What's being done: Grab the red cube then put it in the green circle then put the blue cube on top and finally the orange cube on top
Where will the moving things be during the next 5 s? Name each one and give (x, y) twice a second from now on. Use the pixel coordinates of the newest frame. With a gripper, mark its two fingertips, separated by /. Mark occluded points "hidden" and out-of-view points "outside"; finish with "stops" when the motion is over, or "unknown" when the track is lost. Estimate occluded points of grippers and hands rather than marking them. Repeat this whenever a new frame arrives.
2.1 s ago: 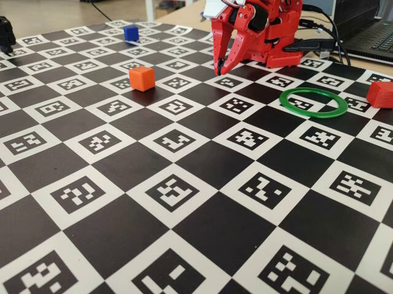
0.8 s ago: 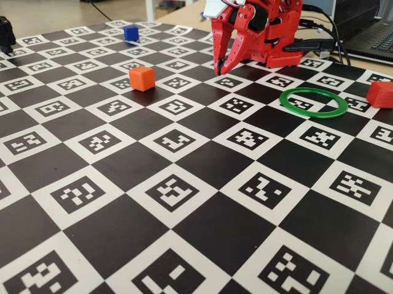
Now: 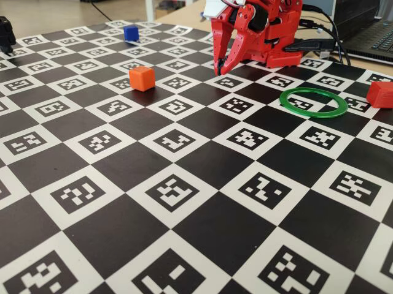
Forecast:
red robot gripper: (222, 74)/(217, 75) (225, 72)/(220, 73) (227, 70)/(222, 71) (229, 68)/(224, 69) outside outside outside outside outside (392, 67)/(378, 60) (392, 80)/(376, 71)

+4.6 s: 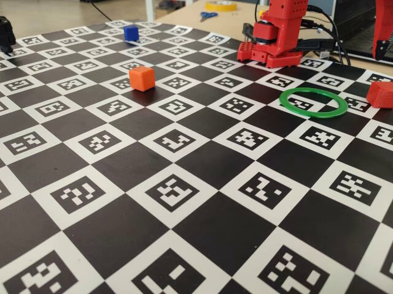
red cube: (381, 95) (381, 95) (381, 95) (381, 95) (380, 94) (376, 91) (361, 71) (333, 54) (327, 60) (322, 69) (321, 79)
red robot gripper: (392, 67)/(378, 60) (392, 83)/(376, 74) (392, 99)/(375, 89) (392, 107)/(375, 95) (391, 108)/(374, 95) (383, 106)/(371, 93) (365, 87)/(357, 74) (330, 68)/(334, 58) (320, 73)/(330, 63) (315, 82)/(326, 72) (313, 92)/(325, 82)

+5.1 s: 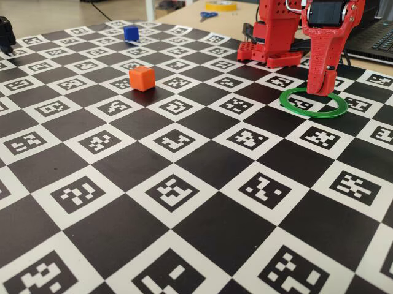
red cube: (321, 81) (316, 90) (313, 92) stops
red robot gripper: (313, 94)/(325, 85) (307, 101)/(320, 92) (305, 104)/(318, 94) (300, 105)/(318, 94) (292, 104)/(316, 92) (281, 93)/(311, 83) (259, 73)/(291, 63) outside outside outside outside

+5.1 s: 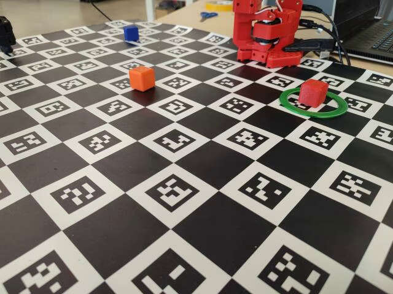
blue cube: (131, 34) (131, 34) (131, 34) (131, 34) (131, 34) (131, 34) (131, 34) (135, 33) (138, 32) (126, 6) hidden
red robot gripper: outside outside (103, 10)/(141, 15) (109, 23)/(146, 25) (108, 31)/(144, 33) (109, 36)/(144, 39) (110, 37)/(143, 39) (120, 37)/(145, 38) (130, 38)/(147, 36) (116, 11)/(137, 10) outside

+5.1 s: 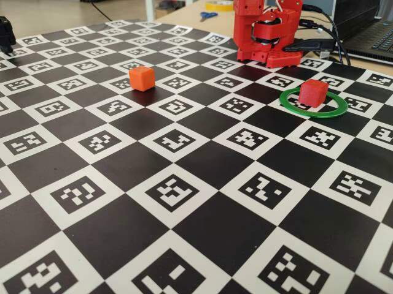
blue cube: hidden hidden hidden (191, 5) (249, 17) (285, 28) (307, 40) (315, 48) (318, 57) (320, 65) (319, 70)
red robot gripper: outside outside outside (176, 9)/(202, 6) (233, 29)/(258, 20) (270, 43)/(293, 32) (292, 54)/(314, 43) (301, 62)/(320, 51) (307, 71)/(323, 59) (310, 79)/(324, 67) (309, 84)/(324, 72)

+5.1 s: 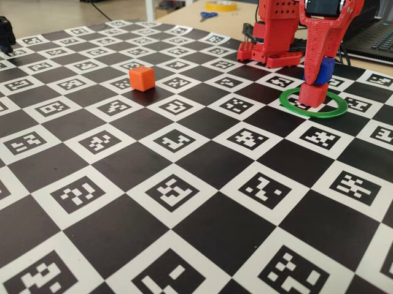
red robot gripper: (309, 85)/(324, 73) (308, 86)/(323, 74) (310, 86)/(324, 74) (307, 86)/(324, 74) (295, 84)/(321, 72) (290, 70)/(320, 61) outside outside outside (138, 55)/(167, 39) (132, 69)/(163, 55)

